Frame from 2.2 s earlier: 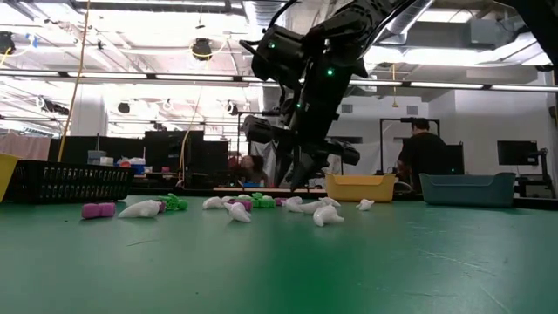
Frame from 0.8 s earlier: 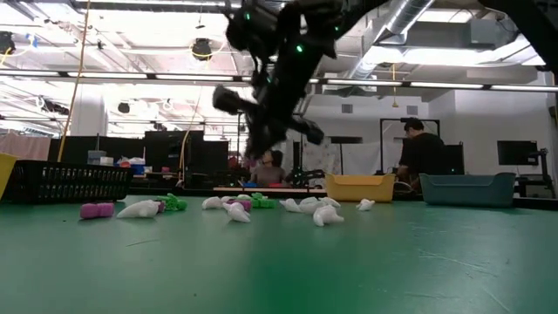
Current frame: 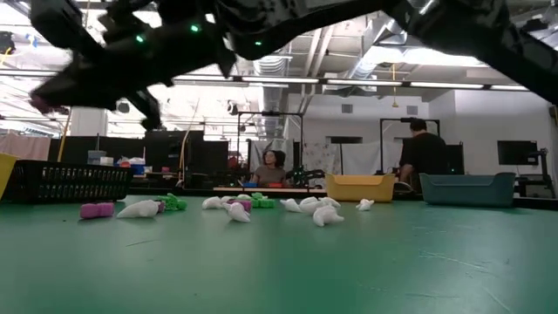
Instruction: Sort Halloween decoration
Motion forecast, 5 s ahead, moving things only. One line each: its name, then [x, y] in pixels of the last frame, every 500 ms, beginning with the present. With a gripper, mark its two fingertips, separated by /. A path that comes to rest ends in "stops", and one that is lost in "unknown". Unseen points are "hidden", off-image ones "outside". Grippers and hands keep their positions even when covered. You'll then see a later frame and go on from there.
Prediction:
purple toy: [44, 105] [1, 81] hidden hidden hidden hidden hidden hidden hidden hidden hidden
robot's right gripper: [58, 91]/[58, 91] [10, 55]/[11, 55] outside outside outside [158, 58]/[166, 69] [353, 28]/[354, 33] [336, 112]/[340, 116] [244, 162]/[250, 166] [235, 176]/[249, 180] [236, 200]/[250, 201]

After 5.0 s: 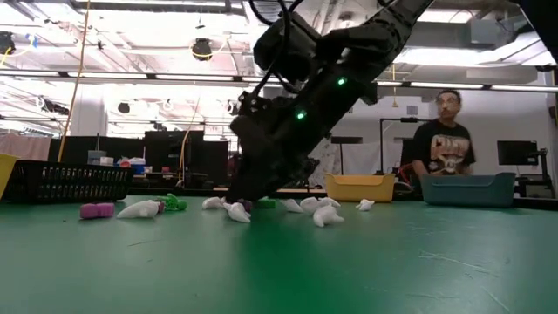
purple toy: [239, 206] [238, 206] [226, 191] [169, 119] [94, 70] [24, 55] hidden hidden hidden hidden hidden
white ghost toy: [213, 203] [213, 203] [209, 203] [195, 203] stops
robot's right gripper: [236, 200]/[250, 201] [244, 211]/[251, 211] [227, 191]/[228, 191] [173, 106]/[174, 106] [98, 66]/[99, 67] [17, 40]/[18, 41] outside outside outside [152, 49]/[159, 57] [215, 50]/[215, 59]

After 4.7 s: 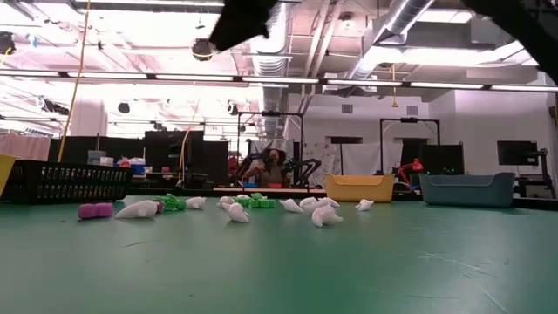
purple toy: [154, 208] [154, 208] [154, 208] [154, 208] [154, 208] [154, 208] [126, 166] [70, 64] hidden hidden hidden
robot's right gripper: [215, 50]/[219, 55] [175, 53]/[173, 61] [146, 122]/[143, 125] [158, 168]/[151, 167] [167, 209]/[159, 206] [168, 216]/[166, 216] [136, 171]/[136, 172] [55, 22]/[56, 22] outside outside outside

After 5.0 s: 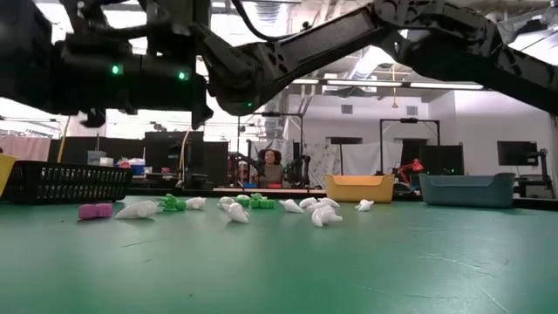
purple toy: [97, 210] [97, 210] [97, 210] [97, 210] [97, 210] [97, 210] hidden hidden [48, 138] [8, 50] hidden
robot's right gripper: outside outside outside [95, 64]/[98, 72] [106, 126]/[98, 127] [111, 191]/[100, 186] [150, 211]/[137, 208] [141, 208]/[140, 208] [60, 122]/[60, 123] [14, 24]/[14, 24] [14, 21]/[14, 21]

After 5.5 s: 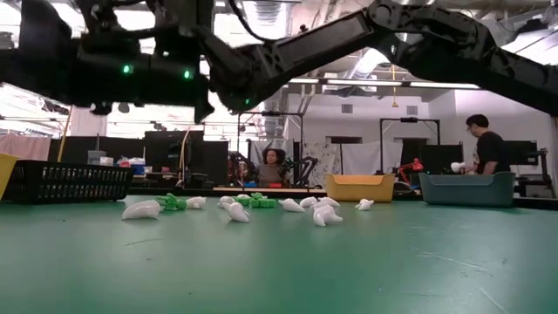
robot's right gripper: outside outside outside [12, 12]/[29, 29] [203, 35]/[205, 41] outside/[333, 6] [372, 24]/[374, 28] [291, 112]/[296, 116] [259, 168]/[264, 169] [262, 188]/[269, 187] [265, 204]/[270, 204]

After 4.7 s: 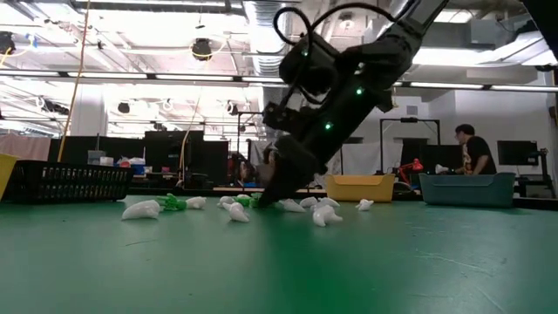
green toy: [263, 203] [263, 203] [273, 203] [336, 183] [398, 164] [461, 144] [457, 159] hidden hidden hidden hidden
robot's right gripper: [263, 201]/[270, 199] [268, 206]/[273, 206] [275, 198]/[276, 199] [308, 150]/[309, 151] [404, 118]/[407, 117] [441, 145]/[444, 144] [434, 163]/[438, 163] [427, 165]/[442, 162] [386, 160]/[402, 161] [305, 110]/[318, 119] [268, 154]/[285, 162]

